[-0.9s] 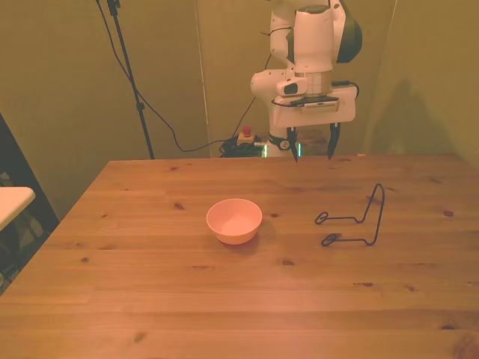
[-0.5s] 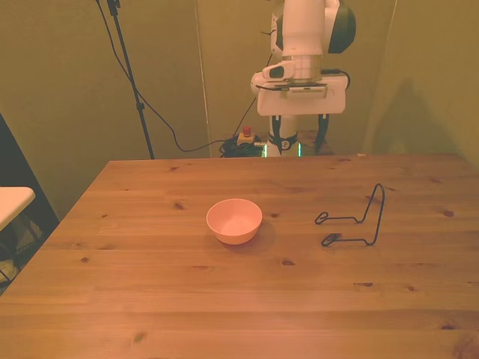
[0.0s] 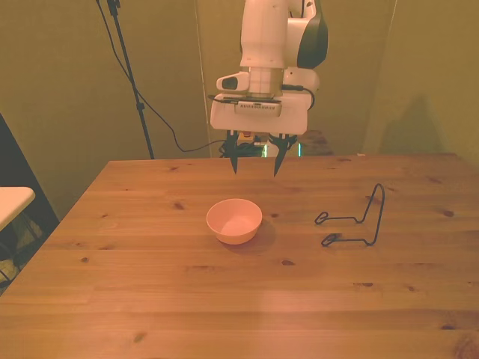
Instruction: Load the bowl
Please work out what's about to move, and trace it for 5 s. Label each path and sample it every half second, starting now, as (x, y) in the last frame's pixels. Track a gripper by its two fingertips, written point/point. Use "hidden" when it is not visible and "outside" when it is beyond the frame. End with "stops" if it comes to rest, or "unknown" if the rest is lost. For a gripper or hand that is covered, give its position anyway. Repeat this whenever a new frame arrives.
pink plastic bowl: (234, 221) (234, 221) (233, 221) (232, 221) (228, 221) (223, 220) (243, 211) (302, 189) (336, 184) (346, 191) (350, 198)
gripper: (237, 169)/(272, 172) (232, 203)/(267, 207) (230, 218)/(263, 223) (233, 221)/(261, 225) (237, 222)/(251, 224) (240, 222)/(241, 222) (258, 200)/(258, 200) (334, 172)/(334, 172) (356, 167)/(356, 167) (363, 169)/(363, 169) (369, 178)/(369, 178)

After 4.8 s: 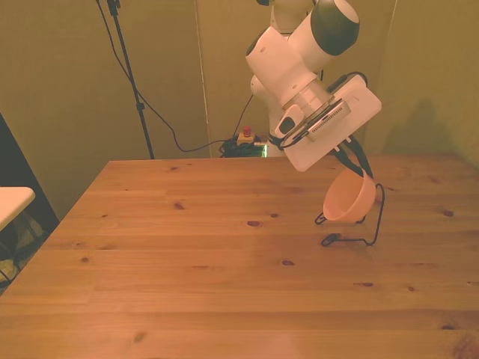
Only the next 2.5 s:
pink plastic bowl: (350, 196) (351, 201) (353, 207) (355, 212) stops
gripper: (366, 176)/(366, 176) (373, 179)/(373, 179) (370, 185)/(370, 185) (368, 191)/(368, 191) (364, 193)/(367, 191) (313, 185)/(333, 175)

